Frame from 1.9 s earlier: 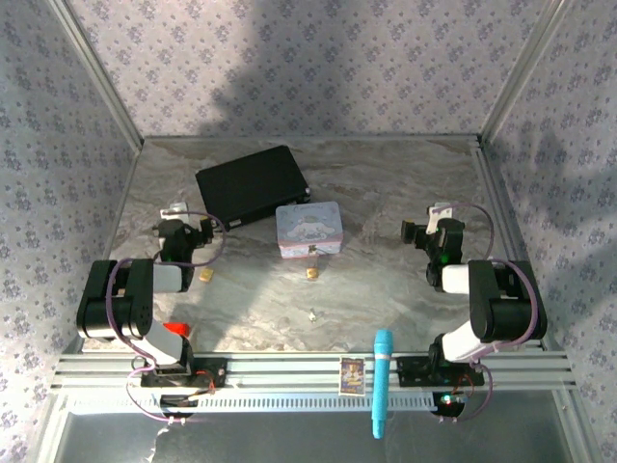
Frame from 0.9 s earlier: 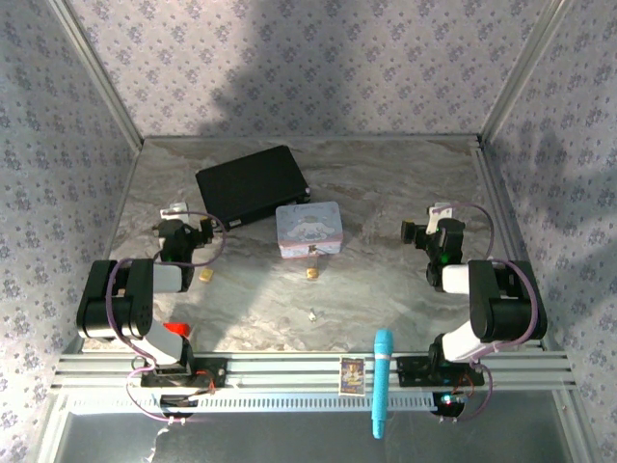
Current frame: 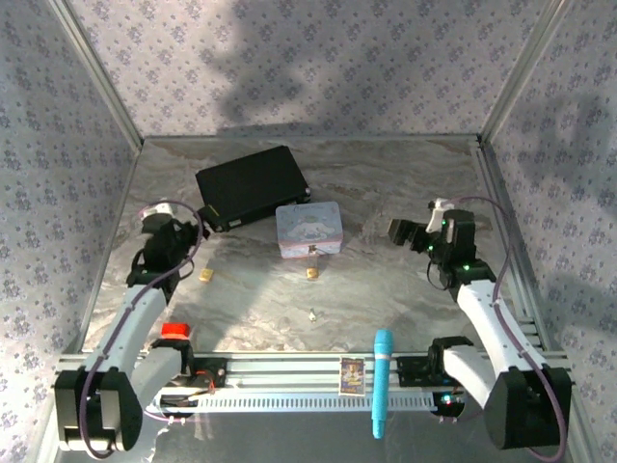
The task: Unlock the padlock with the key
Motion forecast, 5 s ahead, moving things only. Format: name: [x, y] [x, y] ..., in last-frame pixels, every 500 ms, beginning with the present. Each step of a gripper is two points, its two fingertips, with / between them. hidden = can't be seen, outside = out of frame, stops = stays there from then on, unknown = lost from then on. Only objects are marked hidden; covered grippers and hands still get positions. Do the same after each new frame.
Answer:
small silver key: [312, 315] [312, 315] hidden hidden hidden [322, 313] [317, 288] [312, 279] [306, 276] [300, 274] [296, 266]
robot's left gripper: [182, 229]/[209, 212] [248, 260]/[274, 251] [261, 281]/[285, 270] [260, 280]/[284, 268] [259, 280]/[284, 268] [281, 289]/[300, 273] [299, 289]/[308, 262] [312, 280]/[312, 250] [307, 270]/[306, 250] [299, 264]/[299, 260] [294, 263]/[294, 263]
robot's right gripper: [395, 223]/[425, 228] [335, 284]/[361, 282] [309, 311]/[324, 308] [311, 316]/[320, 315] [314, 316]/[315, 316] [320, 308]/[320, 308] [321, 284]/[321, 284] [300, 269]/[300, 269] [295, 270]/[295, 270] [300, 272]/[300, 272] [296, 269]/[313, 268]

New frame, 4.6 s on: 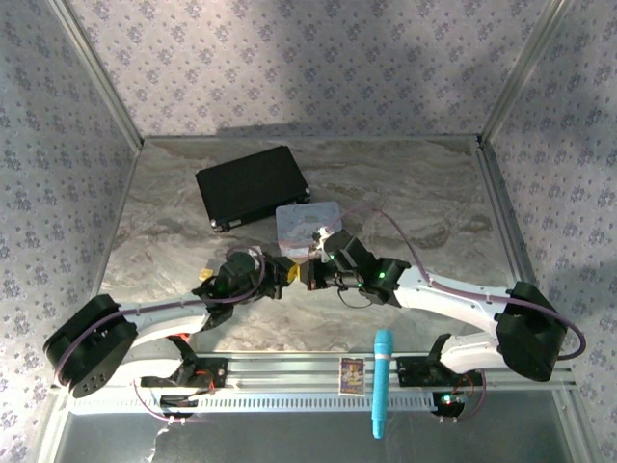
small silver key: [299, 273] [295, 264] [292, 255] [288, 253] [295, 259] [318, 268] [336, 274] [336, 275] [332, 274] [329, 274] [324, 277]
robot's left gripper: [298, 265]/[298, 264] [293, 255]/[293, 255] [294, 236]/[294, 236] [295, 236]/[295, 236] [291, 240]/[296, 235] [283, 239]/[303, 234] [300, 261]/[319, 261] [304, 268]/[323, 268] [308, 264]/[318, 264] [309, 267]/[313, 266] [312, 263]/[314, 261]
robot's right gripper: [300, 272]/[300, 272] [299, 263]/[316, 263] [293, 252]/[298, 251] [290, 252]/[291, 251] [294, 256]/[294, 256] [323, 269]/[323, 269] [341, 274]/[341, 274] [341, 276]/[341, 276] [338, 275]/[338, 275] [333, 274]/[333, 274] [328, 280]/[328, 280]

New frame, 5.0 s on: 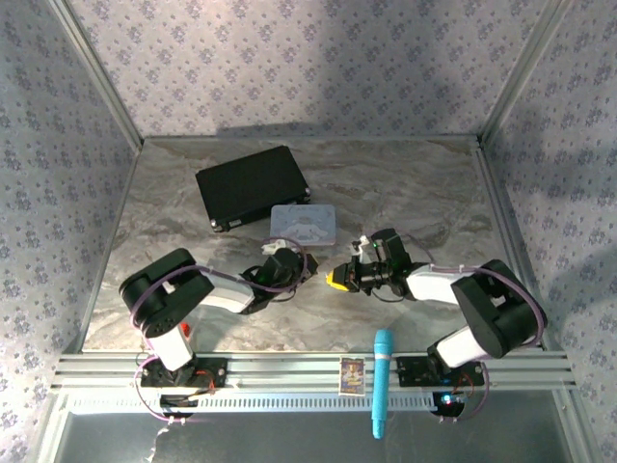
small silver key: [324, 277] [320, 272] [318, 271] [316, 268] [316, 265] [316, 264] [319, 261] [316, 261] [315, 263] [318, 267] [321, 271]
pastel cartoon tin box: [303, 229] [302, 226] [301, 224] [298, 223] [296, 220] [295, 218] [296, 217] [293, 218] [294, 222] [299, 225] [304, 228]
robot's right gripper: [329, 280]/[329, 280] [323, 277]/[323, 277] [321, 275]/[322, 275] [319, 270]/[319, 270] [318, 267]/[318, 267] [319, 265]/[319, 265] [320, 262]/[320, 262] [318, 262]/[318, 262] [316, 263]/[316, 263] [314, 260]/[315, 266] [329, 252]/[333, 262]

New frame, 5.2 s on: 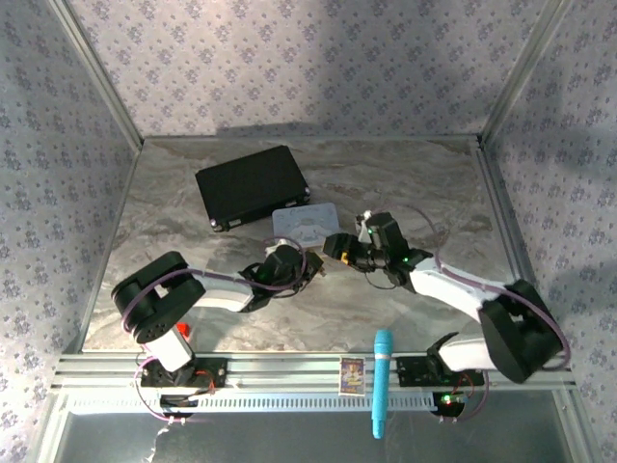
robot's left gripper: [320, 264]/[321, 261] [320, 265]/[322, 263] [321, 266]/[323, 264] [321, 267]/[323, 265] [320, 267]/[322, 265] [320, 266]/[322, 264] [321, 266]/[323, 264] [321, 266]/[323, 263] [323, 267]/[325, 265] [322, 272]/[324, 270] [299, 277]/[302, 277]
robot's right gripper: [324, 247]/[339, 255] [335, 277]/[354, 267] [321, 281]/[330, 271] [322, 277]/[325, 274] [321, 277]/[325, 273] [323, 275]/[323, 274] [324, 274]/[324, 274] [325, 272]/[325, 272] [332, 264]/[334, 265] [340, 238]/[355, 241] [335, 236]/[351, 237]

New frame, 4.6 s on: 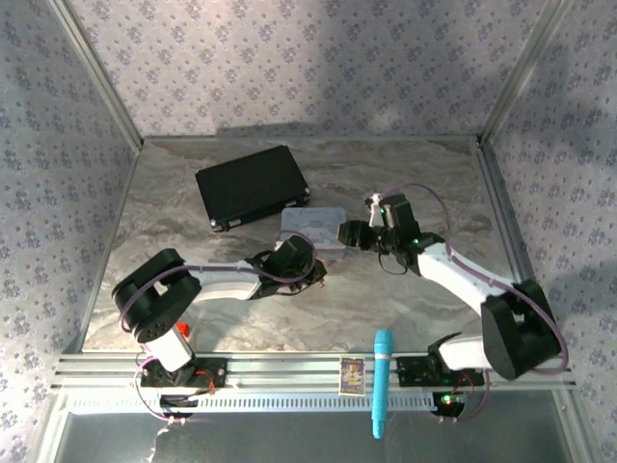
small silver key: [322, 284] hidden hidden hidden hidden hidden hidden hidden hidden [306, 290] hidden
brass padlock with long shackle: hidden hidden hidden hidden hidden hidden [292, 270] [294, 271] [298, 271] [304, 273] [311, 269]
pastel cartoon tin box: [313, 233] [304, 233] [299, 232] [299, 232] [299, 232] [299, 232] [299, 232] [299, 233] [299, 234] [302, 236] [308, 233]
robot's left gripper: [320, 274]/[322, 272] [295, 277]/[299, 276] [284, 282]/[292, 282] [285, 286]/[294, 288] [289, 285]/[300, 288] [267, 264]/[302, 263] [247, 266]/[275, 253] [244, 274]/[271, 260] [244, 274]/[271, 260] [247, 257]/[281, 256] [287, 244]/[304, 263]
robot's right gripper: [340, 233]/[355, 235] [333, 236]/[349, 237] [330, 235]/[346, 237] [330, 235]/[346, 237] [330, 236]/[347, 237] [337, 227]/[364, 228] [303, 277]/[324, 270] [284, 280]/[299, 275] [291, 279]/[298, 277] [306, 279]/[309, 279] [316, 276]/[318, 276]

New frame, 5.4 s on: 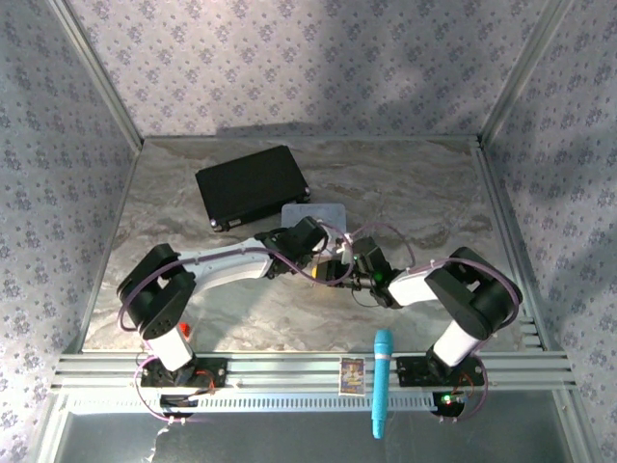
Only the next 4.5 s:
small silver key: hidden hidden hidden hidden hidden hidden [335, 284] [342, 299] [347, 307] [347, 308]
brass padlock with long shackle: [317, 266] [322, 263] [326, 260] [332, 255] [340, 251] [340, 258] [335, 269] [342, 284] [347, 291] [347, 291]
pastel cartoon tin box: [313, 230] [315, 225] [316, 221] [316, 217] [315, 215] [314, 215] [311, 216] [305, 222] stops
robot's left gripper: [293, 241]/[301, 253] [297, 240]/[303, 250] [301, 240]/[307, 249] [304, 240]/[310, 249] [306, 240]/[311, 250] [305, 240]/[311, 249] [297, 236]/[306, 251] [281, 233]/[297, 256] [263, 230]/[288, 254] [204, 226]/[241, 229]
robot's right gripper: [315, 271]/[317, 271] [316, 264]/[318, 265] [321, 259]/[323, 261] [326, 252]/[327, 254] [334, 242]/[335, 244] [333, 251]/[334, 252] [333, 273]/[335, 275] [344, 293]/[347, 294] [351, 291]/[369, 292] [382, 234]/[418, 233]

